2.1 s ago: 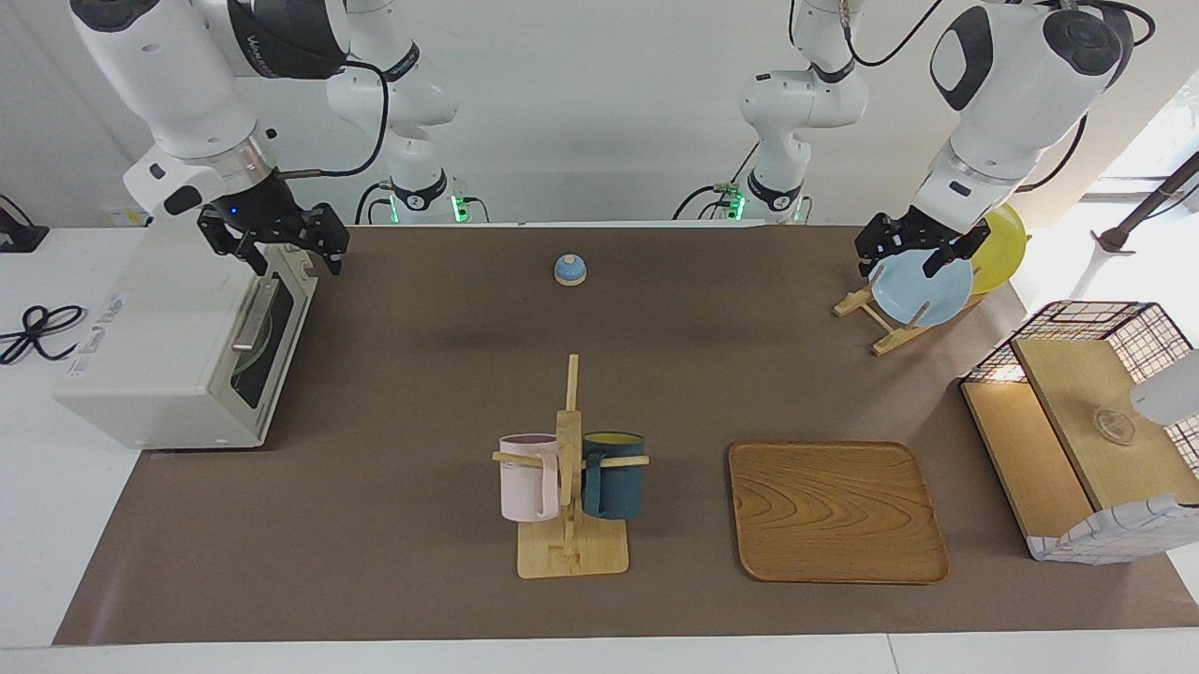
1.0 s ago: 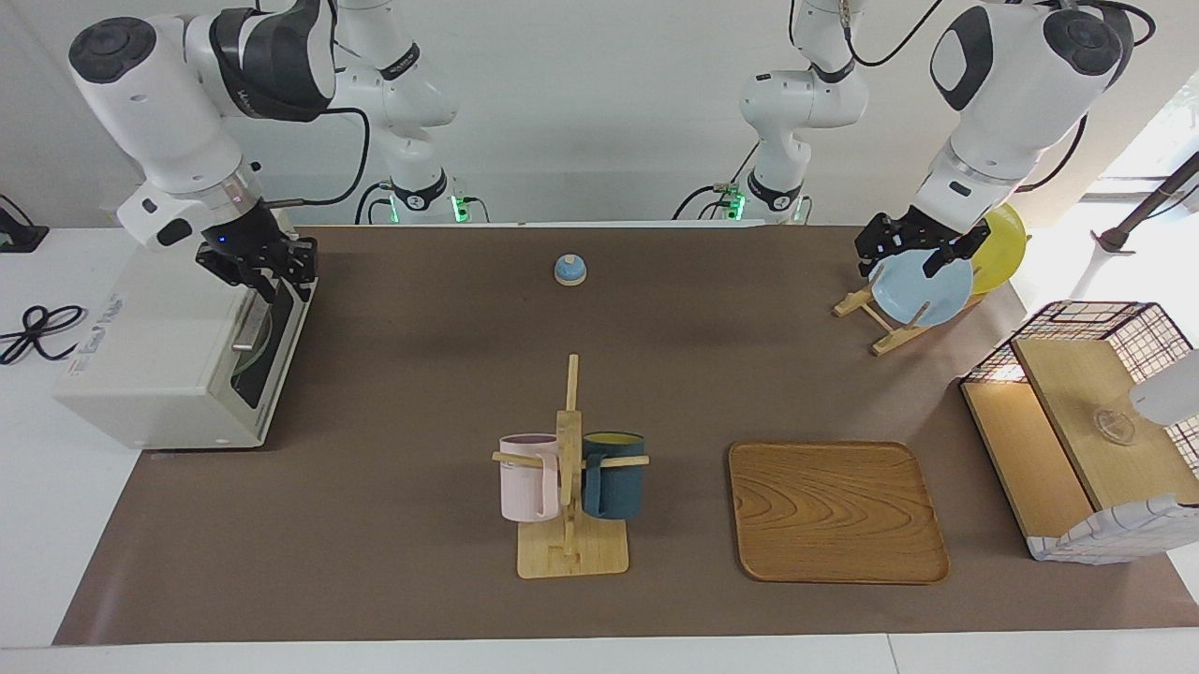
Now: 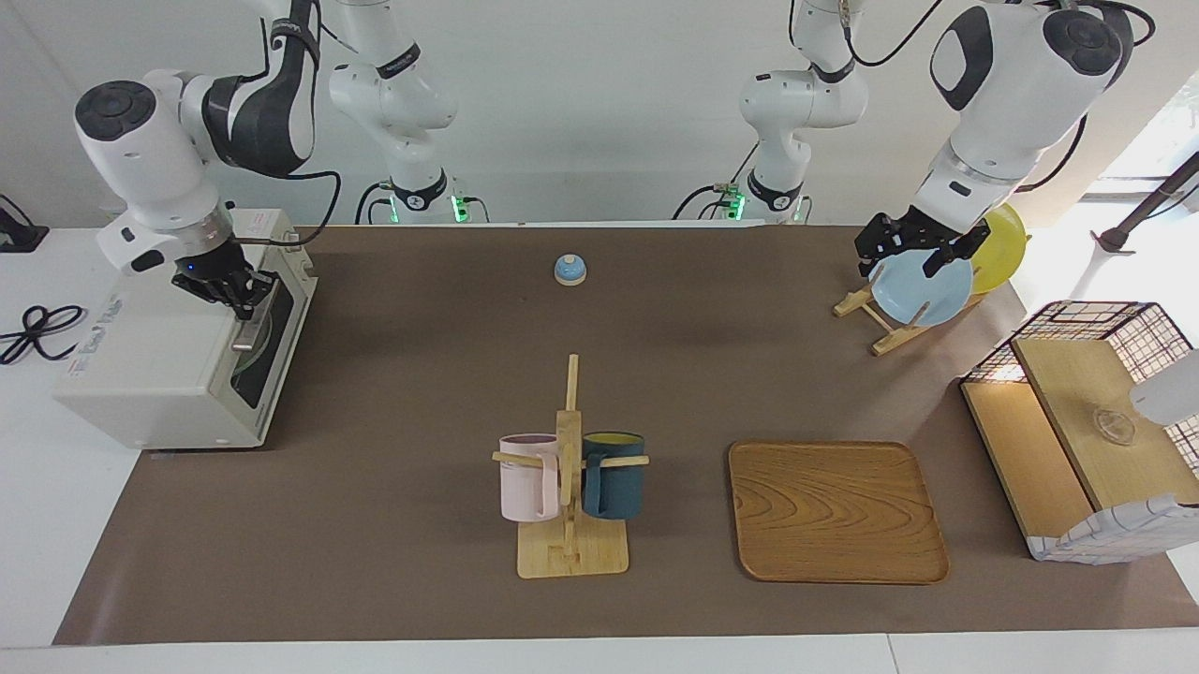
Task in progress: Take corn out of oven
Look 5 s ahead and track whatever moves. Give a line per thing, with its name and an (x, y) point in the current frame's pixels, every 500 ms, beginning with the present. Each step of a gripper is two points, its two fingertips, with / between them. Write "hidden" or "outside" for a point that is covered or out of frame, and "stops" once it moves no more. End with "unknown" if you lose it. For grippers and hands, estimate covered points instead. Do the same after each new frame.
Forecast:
toaster oven door: (266, 344) (266, 344) (266, 344) (268, 345) (282, 347) (306, 354) (323, 364) stops
pale green plate: hidden hidden hidden hidden (239, 337) (250, 339) (259, 343) stops
yellow corn cob: hidden hidden hidden hidden (238, 331) (254, 330) (269, 332) stops
robot's right gripper: (245, 315)/(246, 315) (244, 315)/(244, 315) (247, 315)/(248, 316) (249, 316)/(250, 316) (296, 324)/(296, 324) (351, 350)/(351, 350) (375, 370)/(376, 370) (380, 373)/(381, 373) (402, 372)/(402, 372) (396, 343)/(399, 343) (317, 326)/(350, 332)

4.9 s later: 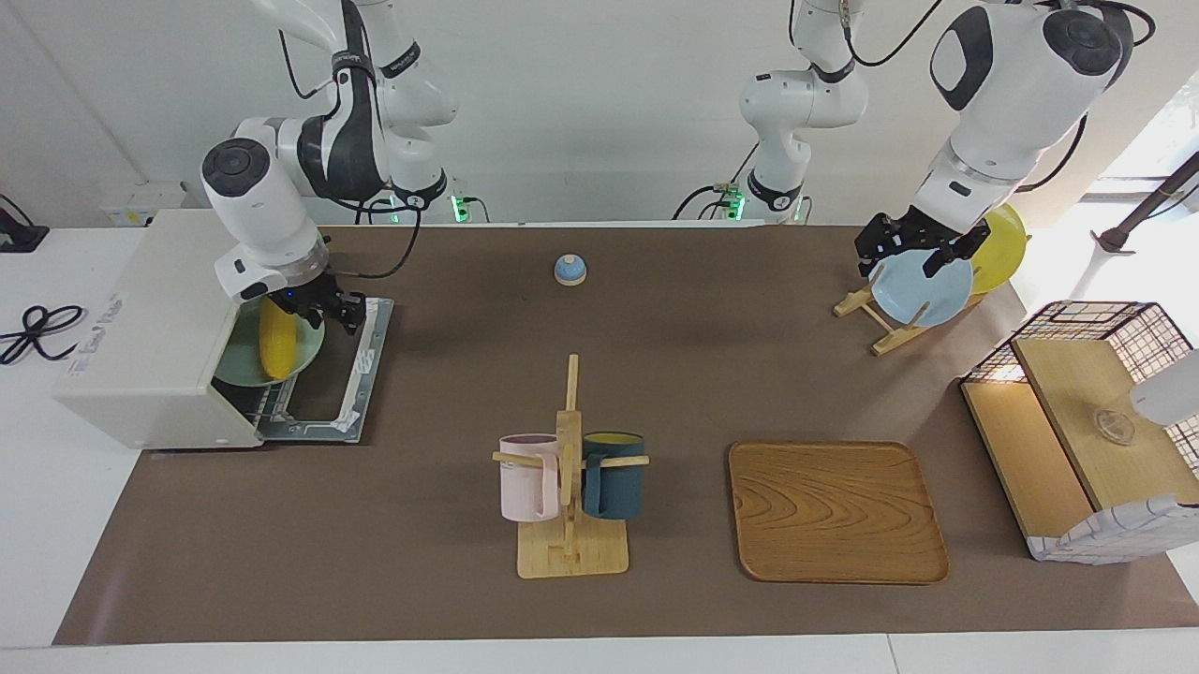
pale green plate: (268, 343) (271, 342) (275, 341) (347, 341) (463, 344) (543, 351) (573, 358) stops
yellow corn cob: (277, 335) (278, 336) (280, 337) (336, 334) (448, 337) (533, 347) (571, 357) stops
robot's left gripper: (868, 272)/(928, 272) (868, 272)/(928, 272) (868, 272)/(928, 272) (868, 272)/(928, 272) (868, 272)/(928, 272) (868, 272)/(928, 272) (868, 272)/(928, 272) (860, 272)/(920, 272) (758, 266)/(817, 279) (627, 294)/(679, 313) (563, 321)/(611, 340)
robot's right gripper: (319, 325)/(352, 331) (308, 334)/(336, 337) (320, 338)/(330, 339) (399, 333)/(401, 333) (512, 333)/(514, 333) (608, 355)/(609, 355) (609, 363)/(634, 368) (525, 371)/(529, 372) (400, 396)/(400, 396) (386, 391)/(387, 391) (373, 380)/(374, 380)

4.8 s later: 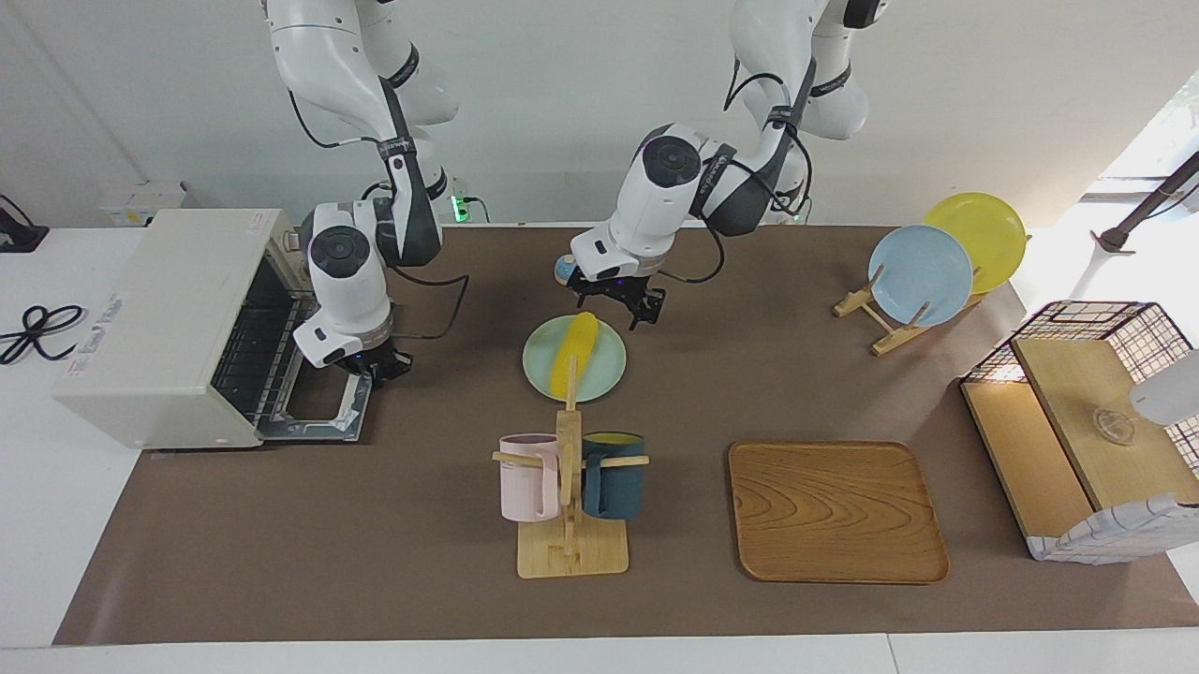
toaster oven door: (326, 367) (300, 354) (275, 346) stops
yellow corn cob: (577, 356) (573, 357) (571, 358) (570, 359) (592, 362) (705, 378) (803, 426) (812, 489) (816, 497) stops
robot's left gripper: (581, 309)/(630, 329) (550, 341)/(597, 360) (544, 348)/(589, 364) (552, 354)/(588, 366) (573, 358)/(602, 366) (694, 371)/(727, 375) (791, 431)/(823, 430) (801, 495)/(832, 493) (804, 502)/(835, 501) (803, 496)/(857, 494) (849, 420)/(909, 416)
robot's right gripper: (377, 385)/(378, 385) (358, 365)/(359, 365) (255, 325)/(255, 325) (246, 322)/(250, 322) (258, 297)/(308, 296) (285, 284)/(355, 281) (335, 281)/(403, 280) (328, 278)/(397, 277) (320, 269)/(389, 269) (310, 261)/(379, 262) (298, 258)/(367, 260)

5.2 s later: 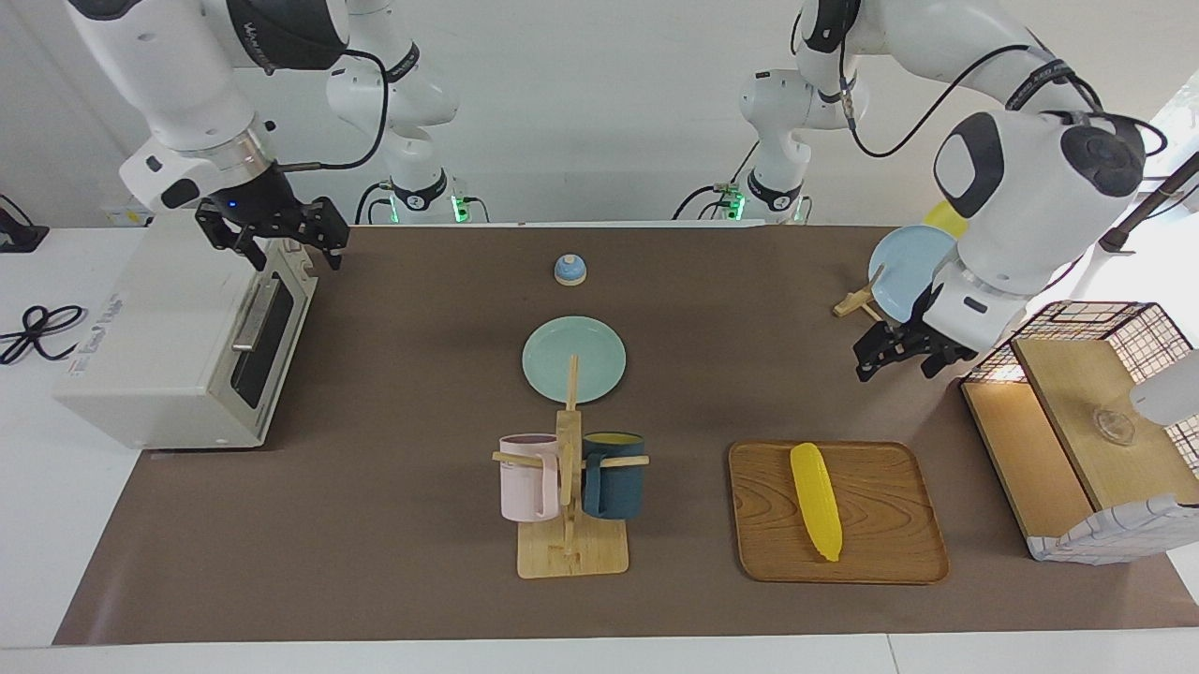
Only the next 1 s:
robot's left gripper: (867, 376)/(927, 372) (885, 283)/(943, 278) (867, 265)/(926, 261)
robot's right gripper: (264, 265)/(334, 264) (218, 265)/(289, 263) (218, 265)/(289, 263)

